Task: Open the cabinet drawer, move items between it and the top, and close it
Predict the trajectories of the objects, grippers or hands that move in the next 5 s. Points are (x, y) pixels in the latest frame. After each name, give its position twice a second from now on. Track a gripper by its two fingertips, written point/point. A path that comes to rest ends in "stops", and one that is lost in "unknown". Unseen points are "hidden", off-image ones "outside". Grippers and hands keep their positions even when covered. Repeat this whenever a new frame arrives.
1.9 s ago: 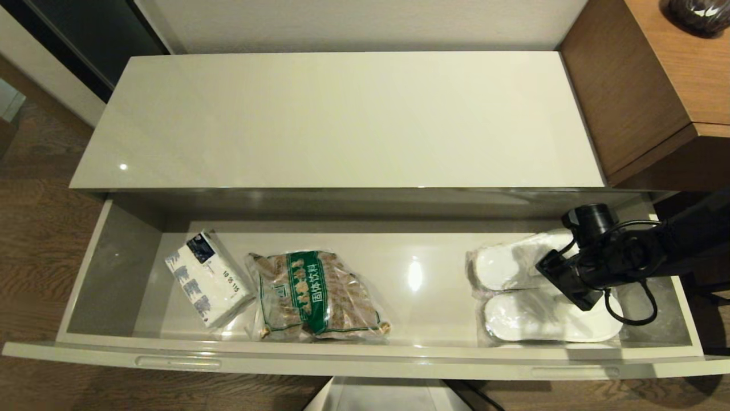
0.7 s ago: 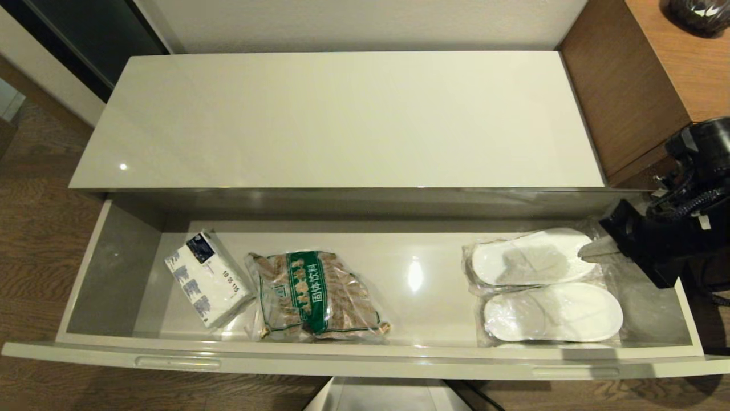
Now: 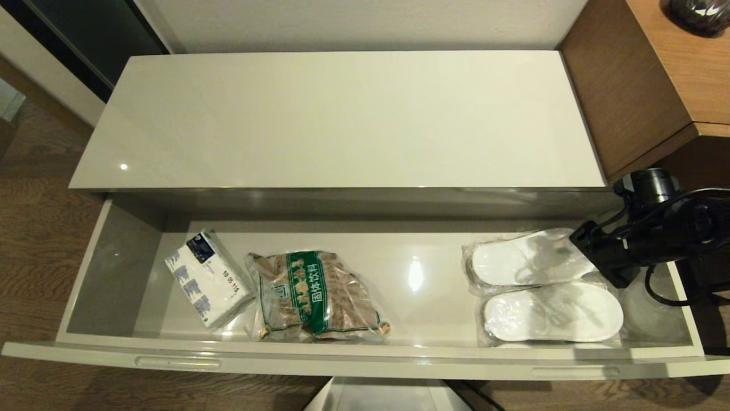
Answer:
robot's right gripper: (548, 237)/(575, 265) (536, 248)/(568, 280) (526, 262)/(560, 294) (527, 270)/(549, 290) (553, 243)/(554, 244) (597, 183)/(598, 185) (566, 211)/(583, 230) (539, 224)/(568, 255) (536, 226)/(573, 259) (526, 246)/(565, 279) (518, 259)/(557, 292)

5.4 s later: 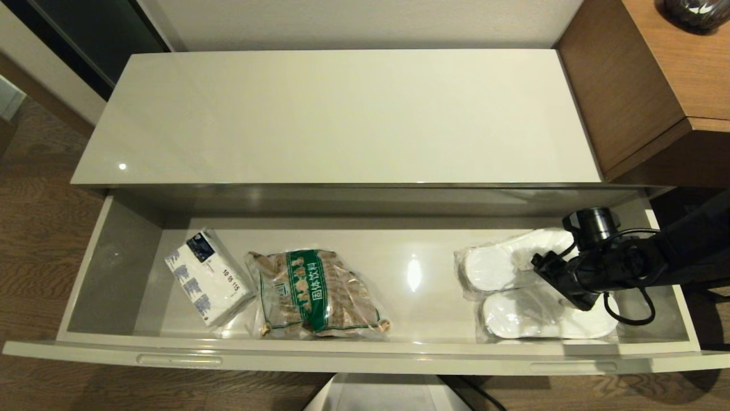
white slippers in plastic wrap: (524, 259) (521, 260) (516, 260) (506, 259) (505, 259) (500, 257) stops
white slippers in plastic wrap: (549, 312) (546, 312) (542, 313) (532, 313) (529, 313) (521, 312) stops
robot's right gripper: (513, 265)/(552, 297) (513, 268)/(551, 300) (497, 270)/(536, 301) (490, 269)/(529, 301) (495, 274)/(524, 298) (511, 282)/(512, 282) (540, 263)/(541, 264) (568, 249)/(569, 250) (540, 209)/(564, 231) (518, 225)/(551, 250) (500, 226)/(534, 251)

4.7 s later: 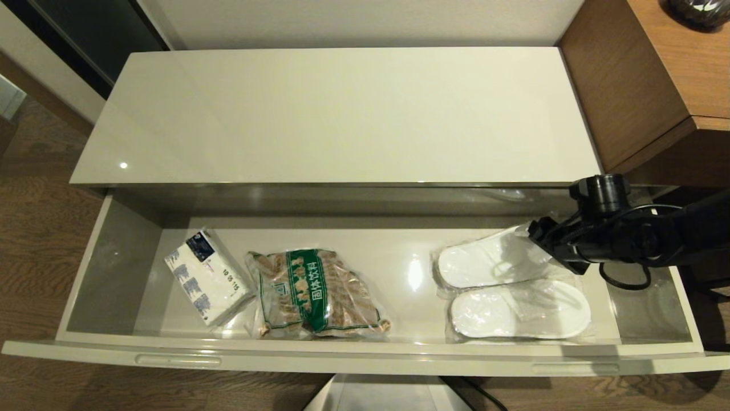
white slippers in plastic wrap: (498, 256) (499, 256) (500, 257) (506, 256) (517, 252) (525, 249) (527, 249) (527, 249) (528, 249) (528, 249) (555, 233)
robot's right gripper: (509, 223)/(543, 249) (499, 229)/(534, 254) (499, 237)/(533, 262) (507, 238)/(541, 264) (515, 235)/(549, 261) (525, 233)/(559, 260) (525, 233)/(558, 260) (527, 239)/(553, 260) (534, 240)/(552, 255) (553, 233)/(554, 234) (586, 203)/(588, 204)

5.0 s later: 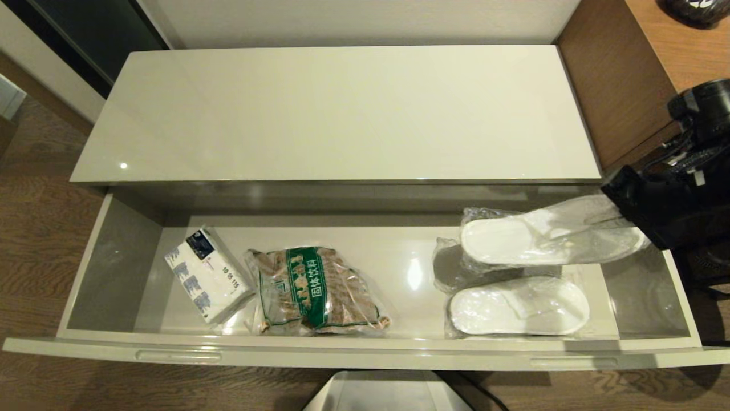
white slippers in plastic wrap: (555, 233) (549, 230) (520, 247) stops
robot's right gripper: (586, 203)/(588, 204) (634, 138)/(635, 139) (652, 133)/(654, 135) (605, 188)/(618, 202) (548, 203)/(581, 235) (518, 223)/(555, 255) (502, 224)/(538, 255) (496, 229)/(532, 260) (503, 226)/(541, 259) (507, 231)/(547, 265) (501, 235)/(539, 266)

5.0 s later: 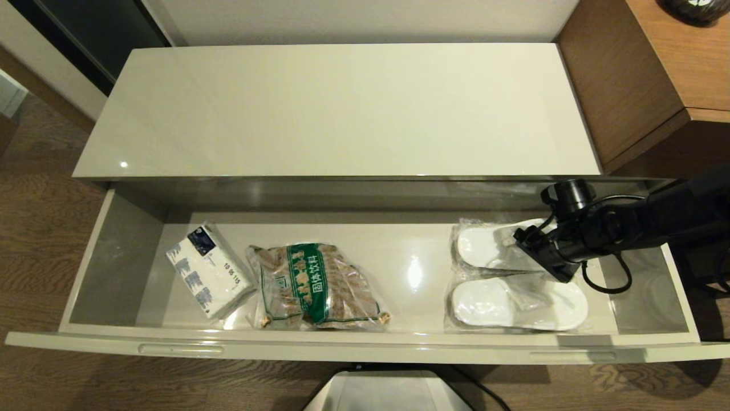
white slippers in plastic wrap: (520, 245) (521, 245) (521, 245) (525, 244) (541, 243) (561, 239) (574, 232) (576, 219) (562, 191) (542, 163) (527, 126)
robot's right gripper: (501, 235)/(539, 266) (503, 238)/(540, 269) (505, 243)/(535, 266) (519, 245)/(532, 256) (544, 248)/(545, 249) (579, 238)/(580, 239) (588, 236)/(590, 237) (601, 217)/(603, 218) (582, 180)/(584, 181) (560, 148)/(562, 149) (539, 118)/(541, 119)

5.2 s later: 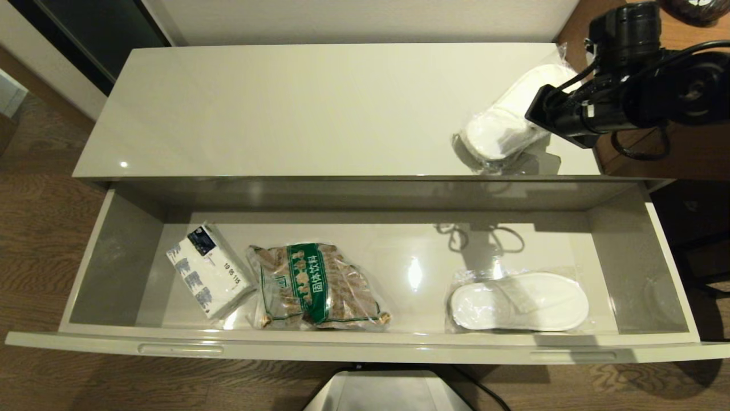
robot's right gripper: (528, 112)/(530, 112) (524, 112)/(535, 116) (528, 93)/(565, 107) (603, 60)/(665, 86) outside outside outside outside outside (625, 282)/(631, 287) (589, 279)/(623, 308)

